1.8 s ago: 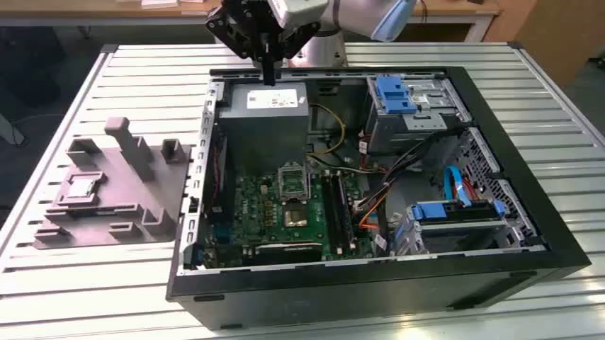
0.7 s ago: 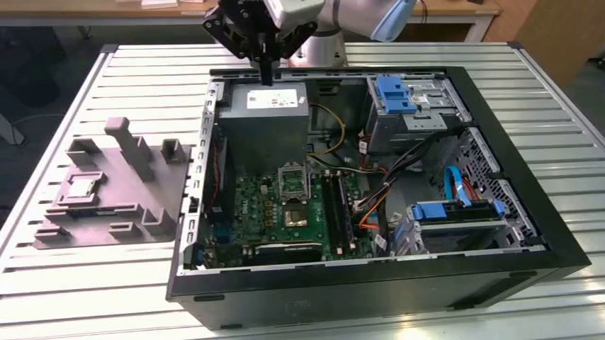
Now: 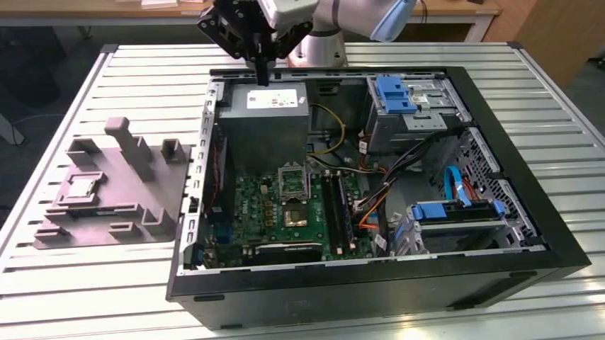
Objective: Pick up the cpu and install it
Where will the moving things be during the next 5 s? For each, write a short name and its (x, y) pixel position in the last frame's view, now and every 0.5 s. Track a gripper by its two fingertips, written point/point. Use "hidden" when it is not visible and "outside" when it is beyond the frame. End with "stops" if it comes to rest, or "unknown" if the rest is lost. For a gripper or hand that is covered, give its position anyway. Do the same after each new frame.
gripper: (266, 85)/(265, 85) (264, 85)/(264, 85) (263, 85)/(262, 85) (260, 86)/(260, 86) (256, 86)/(256, 86) (255, 86)/(255, 86) (255, 86)/(254, 86) (252, 86)/(252, 86) stops

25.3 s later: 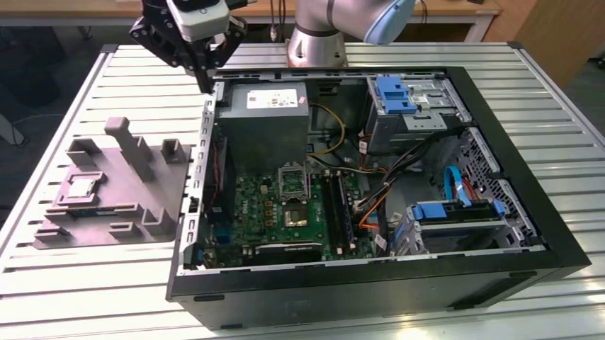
gripper: (211, 93)/(210, 93) (210, 94)/(209, 94) (209, 94)/(208, 94) (208, 94)/(207, 94) (207, 94)/(206, 94) (206, 94)/(205, 94) (205, 94)/(204, 94) (203, 94)/(203, 94) (202, 95)/(201, 95) (199, 95)/(198, 95) (196, 95)/(195, 95)

